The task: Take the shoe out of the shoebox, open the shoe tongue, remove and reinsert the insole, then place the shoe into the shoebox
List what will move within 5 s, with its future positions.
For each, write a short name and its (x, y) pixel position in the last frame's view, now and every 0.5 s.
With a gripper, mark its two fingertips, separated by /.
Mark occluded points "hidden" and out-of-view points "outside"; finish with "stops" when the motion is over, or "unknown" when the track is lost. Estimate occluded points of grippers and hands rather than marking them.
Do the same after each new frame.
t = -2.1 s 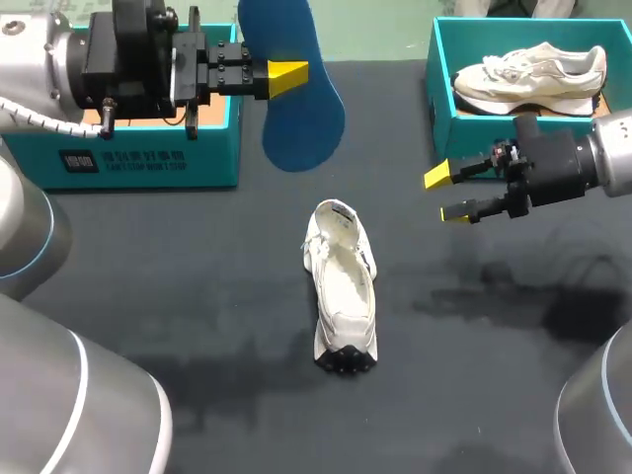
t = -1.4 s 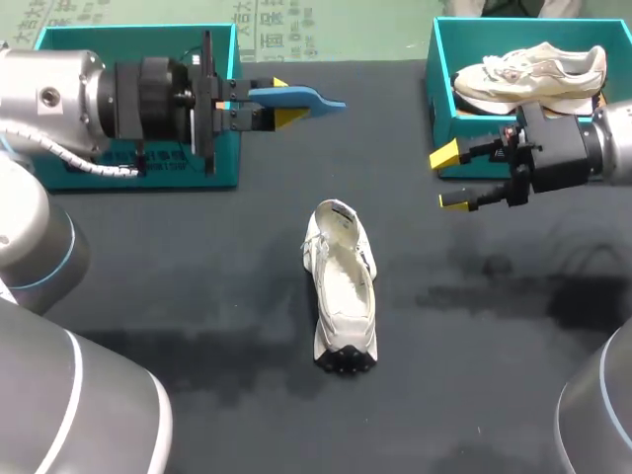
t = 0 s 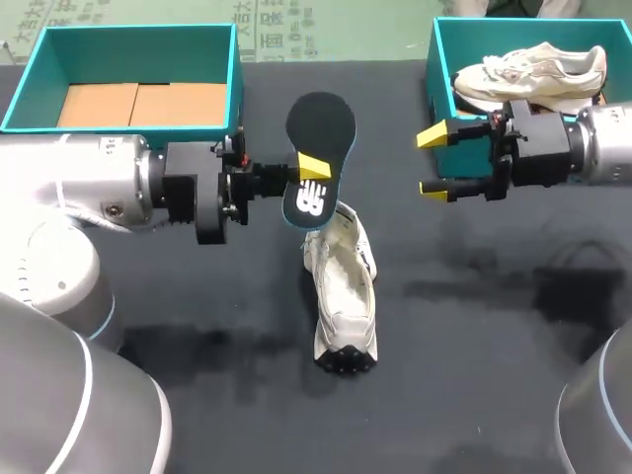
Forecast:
black and blue insole: (320, 159) (322, 167) (333, 176) (342, 179) (347, 178) (349, 175) (351, 175) (354, 186) (354, 193) (350, 206) (349, 211)
robot's left gripper: (331, 174)/(331, 177) (335, 187)/(335, 190) (349, 195)/(349, 197) (360, 195)/(359, 197) (365, 196)/(364, 198) (367, 195)/(366, 198) (359, 183)/(355, 198) (313, 134)/(297, 183) (286, 114)/(257, 161) (288, 89)/(248, 132) (308, 79)/(252, 110)
robot's right gripper: (417, 138)/(420, 181) (388, 137)/(393, 180) (367, 154)/(373, 193) (356, 154)/(361, 180) (351, 159)/(354, 175) (349, 164)/(349, 168) (350, 165)/(350, 169) (355, 178)/(356, 182) (354, 184)/(355, 187) (349, 197)/(350, 201) (348, 201)/(348, 205)

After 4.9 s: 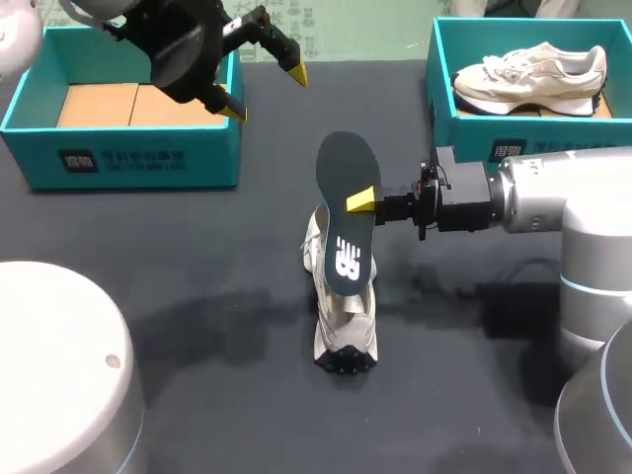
black and blue insole: (349, 211) (349, 211) (349, 211) (349, 211) (349, 211) (349, 211) (347, 210) (339, 205) (331, 200) (320, 200) (311, 200)
robot's left gripper: (303, 79)/(249, 110) (343, 78)/(282, 104) (384, 84)/(316, 98) (396, 90)/(328, 96) (360, 105)/(293, 120) (318, 86)/(262, 123) (287, 102)/(246, 144) (271, 100)/(249, 147) (268, 122)/(258, 169) (280, 131)/(272, 180) (299, 148)/(292, 192)
robot's right gripper: (347, 201)/(348, 205) (348, 201)/(348, 205) (348, 201)/(348, 205) (348, 201)/(348, 205) (348, 201)/(348, 205) (348, 201)/(349, 205) (348, 201)/(349, 205) (346, 196)/(346, 200) (329, 190)/(329, 194) (319, 190)/(320, 194) (309, 188)/(309, 192)

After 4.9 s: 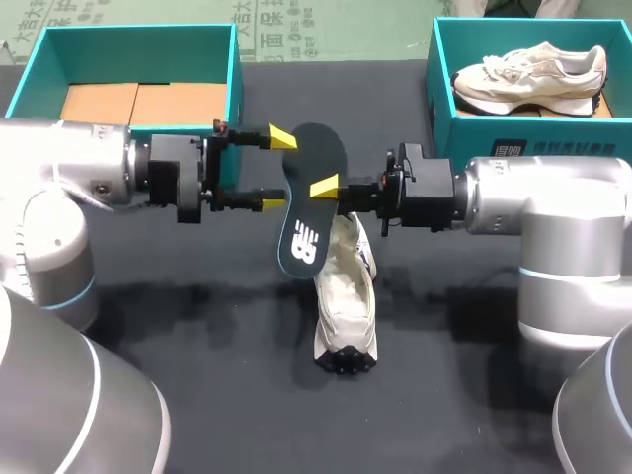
black and blue insole: (312, 199) (304, 204) (304, 205) (305, 204) (305, 204) (290, 210) (284, 235) (283, 259) (286, 271) (289, 280) (318, 304)
robot's left gripper: (296, 144)/(289, 192) (306, 162)/(301, 189) (307, 171)/(305, 185) (310, 176)/(308, 182) (311, 177)/(310, 179) (294, 183)/(293, 185) (299, 206)/(298, 209) (294, 229)/(293, 232) (307, 246)/(306, 250) (310, 258)/(309, 262) (335, 285)/(334, 289)
robot's right gripper: (311, 187)/(311, 192) (301, 193)/(301, 197) (302, 193)/(302, 198) (303, 193)/(303, 198) (307, 187)/(307, 202) (346, 173)/(352, 210) (360, 194)/(369, 216) (379, 205)/(390, 208) (400, 252)/(406, 224) (408, 260)/(414, 226) (422, 297)/(423, 250)

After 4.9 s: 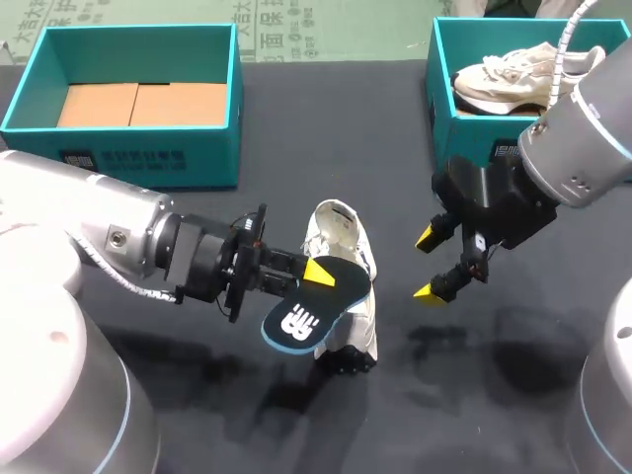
black and blue insole: (317, 303) (323, 305) (338, 315) (330, 314) (313, 313) (314, 316) (316, 314) (334, 306) (339, 303) stops
robot's left gripper: (334, 284)/(333, 288) (340, 296)/(339, 300) (351, 311)/(351, 315) (342, 304)/(342, 308) (330, 302)/(329, 306) (330, 305)/(330, 309) (332, 306)/(331, 310) (349, 299)/(349, 302) (357, 295)/(356, 299) (355, 295)/(355, 299) (349, 297)/(349, 301)
robot's right gripper: (420, 297)/(422, 250) (426, 308)/(420, 254) (420, 333)/(413, 278) (416, 335)/(410, 283) (401, 330)/(398, 280) (392, 339)/(390, 289) (387, 333)/(386, 283) stops

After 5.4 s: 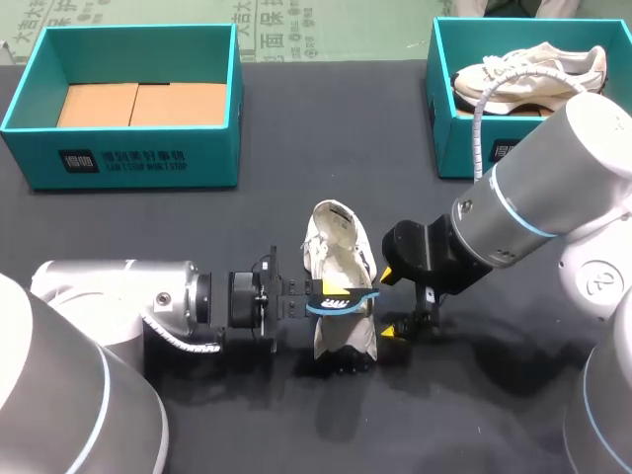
black and blue insole: (343, 300) (343, 297) (346, 292) (348, 292) (349, 293) (351, 295) (350, 292) (348, 287) (347, 279) stops
robot's left gripper: (350, 294)/(350, 298) (349, 292)/(349, 295) (349, 289)/(349, 292) (348, 286)/(348, 290) (350, 287)/(350, 292) (352, 280)/(352, 295) (360, 278)/(360, 296) (362, 289)/(362, 293) (352, 285)/(352, 288) (359, 282)/(359, 285) (364, 275)/(364, 293)

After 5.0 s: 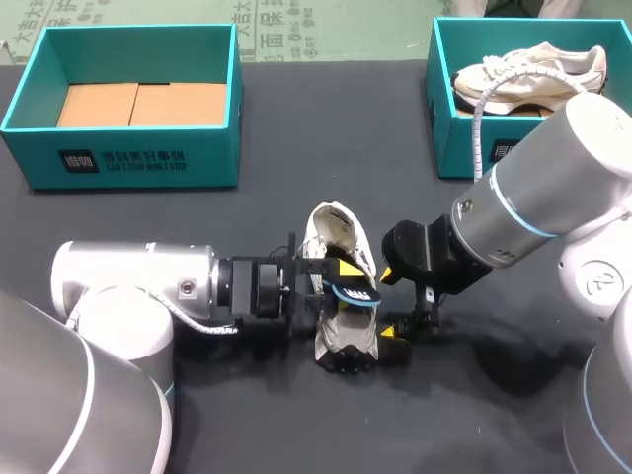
robot's left gripper: (364, 275)/(364, 293) (360, 291)/(360, 294) (359, 284)/(359, 287) (360, 274)/(360, 295) (355, 292)/(355, 296) (355, 285)/(355, 288) (358, 279)/(356, 296) (356, 295)/(355, 298) (352, 293)/(351, 296) (357, 280)/(354, 298) (354, 296)/(354, 299)

